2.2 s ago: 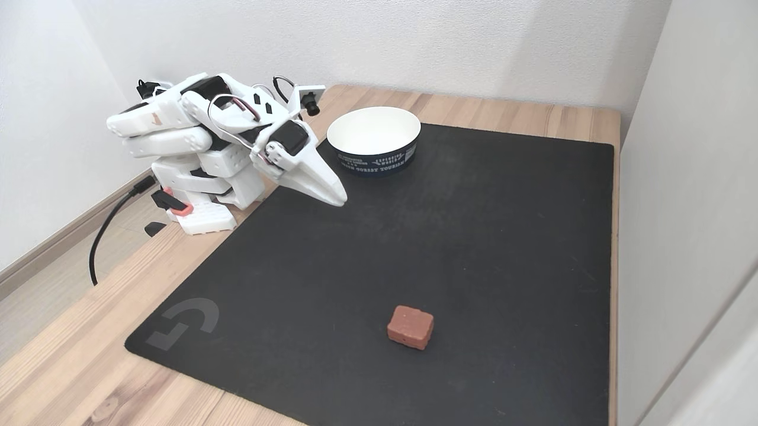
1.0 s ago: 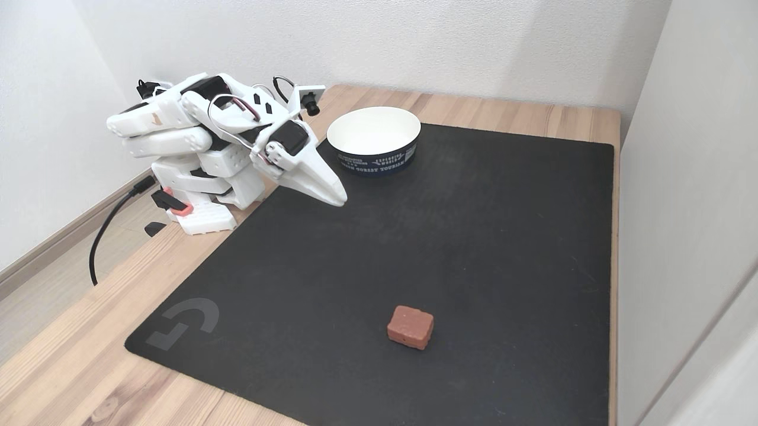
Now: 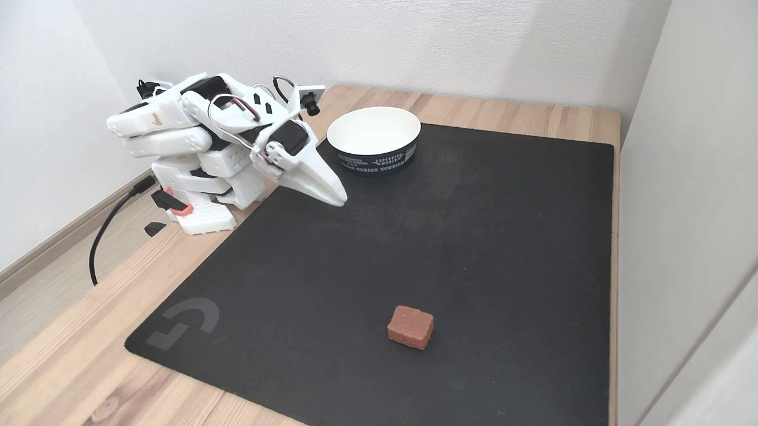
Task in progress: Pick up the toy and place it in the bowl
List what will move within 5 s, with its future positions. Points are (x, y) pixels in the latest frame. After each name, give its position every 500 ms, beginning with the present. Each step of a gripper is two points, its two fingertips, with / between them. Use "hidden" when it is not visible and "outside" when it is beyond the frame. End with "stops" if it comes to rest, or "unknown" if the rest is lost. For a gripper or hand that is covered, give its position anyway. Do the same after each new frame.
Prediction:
gripper: (344, 205)/(344, 205) (344, 205)/(344, 205) (344, 205)/(344, 205) (332, 191)/(332, 191) (324, 205)/(324, 205) (367, 252)/(368, 252) (403, 314)/(404, 314) (415, 299)/(415, 299) (415, 294)/(415, 294) (412, 296)/(413, 296) (398, 296)/(398, 297)

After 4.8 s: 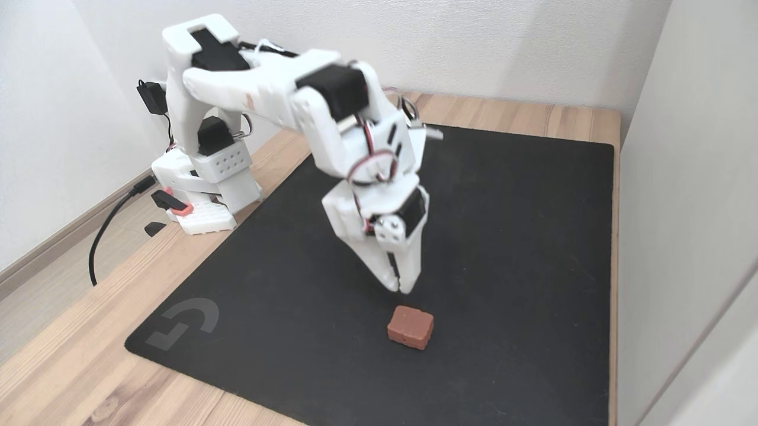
reddish-brown toy brick: (410, 327) (410, 327) (410, 327) (410, 327) (410, 327) (410, 327) (410, 327) (406, 327) (404, 324) (433, 265) (494, 124)
gripper: (399, 292)/(399, 292) (398, 296)/(398, 297) (383, 290)/(432, 302) (383, 288)/(434, 302) (380, 299)/(430, 316) (380, 313)/(427, 332) (383, 325)/(429, 345) (387, 328)/(406, 336) (387, 328)/(399, 333) (428, 276)/(440, 278) (491, 133)/(503, 126)

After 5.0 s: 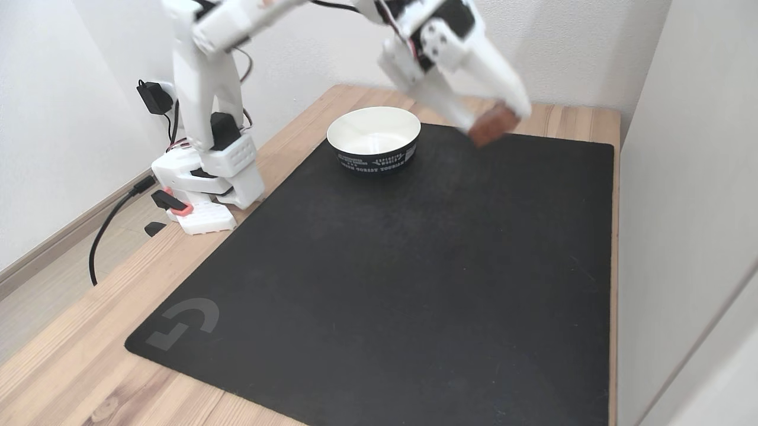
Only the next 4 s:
reddish-brown toy brick: (494, 124) (423, 96) (379, 108) (380, 134) (392, 144) stops
gripper: (491, 133)/(503, 126) (431, 81)/(439, 75) (370, 124)/(377, 120) (368, 131)/(379, 124) (367, 134)/(380, 127) (385, 142)/(385, 141) (359, 184)/(359, 183) (348, 199)/(349, 199) (348, 200)/(349, 199)

